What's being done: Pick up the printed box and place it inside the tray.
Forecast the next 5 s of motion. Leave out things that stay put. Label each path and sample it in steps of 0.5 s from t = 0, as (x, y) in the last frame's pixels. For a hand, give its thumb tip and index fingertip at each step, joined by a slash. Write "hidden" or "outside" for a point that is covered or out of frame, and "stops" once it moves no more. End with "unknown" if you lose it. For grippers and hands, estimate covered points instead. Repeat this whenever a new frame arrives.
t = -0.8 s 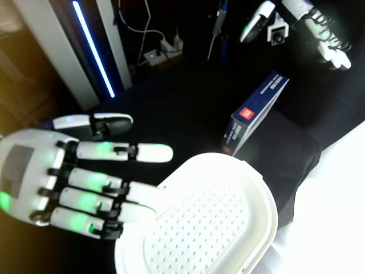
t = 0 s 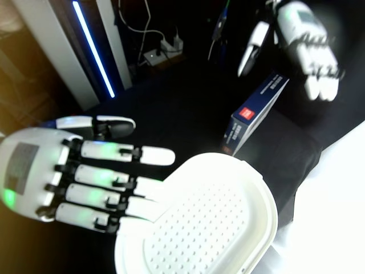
printed calculator box: (255, 113) (255, 113) (252, 114) (246, 111) (245, 84) (238, 71) (222, 76) (206, 82) (198, 83) (192, 84) (196, 82)
left robot hand: (134, 126)/(174, 157) (137, 124)/(180, 151) (138, 118)/(183, 146) (139, 117)/(183, 146) (139, 97)/(181, 105) (146, 78)/(191, 79) (157, 72)/(209, 82) (166, 74)/(218, 91) (170, 79)/(224, 98) (173, 83)/(228, 102) (173, 84)/(221, 97)
right robot hand: (240, 75)/(312, 98) (235, 90)/(299, 123) (242, 96)/(283, 130) (244, 95)/(262, 123) (247, 67)/(260, 91) (243, 51)/(258, 78) (232, 53)/(244, 85) (219, 60)/(229, 95) (213, 60)/(223, 97) (207, 57)/(221, 96) (197, 40)/(239, 77)

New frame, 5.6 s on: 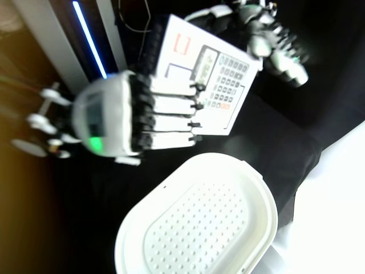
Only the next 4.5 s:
printed calculator box: (201, 79) (195, 107) (188, 138) (171, 182) (167, 210) (168, 209) (180, 201) (187, 200) (188, 204) (189, 207)
left robot hand: (174, 84)/(213, 91) (171, 98)/(206, 104) (166, 116)/(198, 122) (157, 154)/(189, 163) (156, 192)/(191, 194) (161, 193)/(210, 187) (174, 175)/(237, 163) (171, 150)/(236, 133) (158, 123)/(216, 102) (144, 96)/(196, 70)
right robot hand: (185, 19)/(260, 55) (204, 11)/(298, 41) (219, 5)/(328, 31) (213, 5)/(323, 37) (211, 7)/(318, 43) (213, 11)/(312, 50) (214, 14)/(310, 53) (214, 12)/(311, 47) (213, 8)/(313, 36) (212, 3)/(315, 25)

